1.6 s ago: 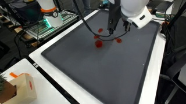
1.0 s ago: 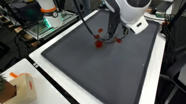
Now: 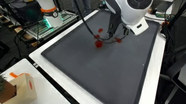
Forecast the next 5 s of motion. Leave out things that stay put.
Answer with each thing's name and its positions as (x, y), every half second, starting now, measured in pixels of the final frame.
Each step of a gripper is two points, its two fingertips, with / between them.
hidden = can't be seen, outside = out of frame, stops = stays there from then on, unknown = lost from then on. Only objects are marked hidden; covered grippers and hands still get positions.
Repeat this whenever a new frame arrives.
wooden stick: hidden hidden hidden (126, 32) (125, 33) (125, 35) (123, 36) (119, 38) (116, 38) (115, 39) (116, 40)
gripper: (125, 30)/(125, 28) (129, 27)/(129, 26) (129, 27)/(129, 25) (128, 30)/(128, 28) (126, 33)/(126, 32) (126, 32)/(126, 31) (126, 33)/(126, 32) (121, 35)/(122, 35) (118, 35)/(119, 35) (118, 35)/(119, 36) (118, 37)/(119, 37)

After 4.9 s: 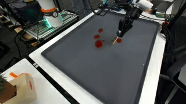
wooden stick: (116, 40) (116, 40) (117, 40) (118, 40) (120, 38) (122, 36) (123, 32) (124, 29) (124, 29) (120, 31) (112, 35)
gripper: (118, 37)/(119, 37) (119, 37)/(120, 37) (119, 37)/(120, 37) (120, 37)/(121, 37) (122, 36)/(123, 36) (125, 33)/(125, 32) (126, 29)/(127, 28) (126, 25)/(126, 24) (126, 25)/(127, 24) (124, 27)/(124, 26) (111, 34)/(112, 33)

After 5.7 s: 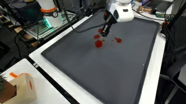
wooden stick: (102, 38) (102, 41) (101, 42) (101, 41) (103, 37) (104, 32) (104, 29) (106, 28) hidden hidden hidden
gripper: (103, 36)/(104, 35) (103, 39)/(104, 37) (102, 40)/(102, 39) (102, 40)/(103, 39) (104, 36)/(105, 35) (105, 29)/(105, 27) (104, 25)/(105, 24) (105, 25)/(106, 24) (110, 26)/(111, 24) (110, 30)/(110, 28) (108, 32)/(108, 30)

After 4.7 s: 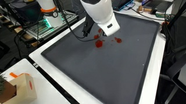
wooden stick: hidden hidden hidden hidden hidden hidden hidden (90, 38) (90, 40) (92, 43) (94, 45)
gripper: (109, 31)/(109, 29) (107, 33)/(108, 31) (107, 33)/(107, 32) (107, 34)/(108, 32) (108, 34)/(109, 33) (105, 33)/(106, 31) (100, 33)/(101, 32) (92, 34)/(94, 34) (92, 37)/(93, 37) (94, 40)/(95, 40) (96, 42)/(98, 42)

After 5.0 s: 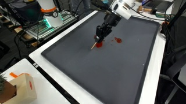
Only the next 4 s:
wooden stick: (94, 45) (96, 47) (96, 47) (99, 44) (103, 38) (106, 30) (105, 25) (103, 23) (103, 22)
gripper: (96, 42)/(98, 42) (98, 43)/(99, 43) (99, 43)/(100, 43) (102, 41)/(103, 41) (105, 35)/(106, 34) (107, 26)/(108, 25) (106, 21)/(107, 20) (104, 19)/(105, 18) (104, 19)/(105, 18)

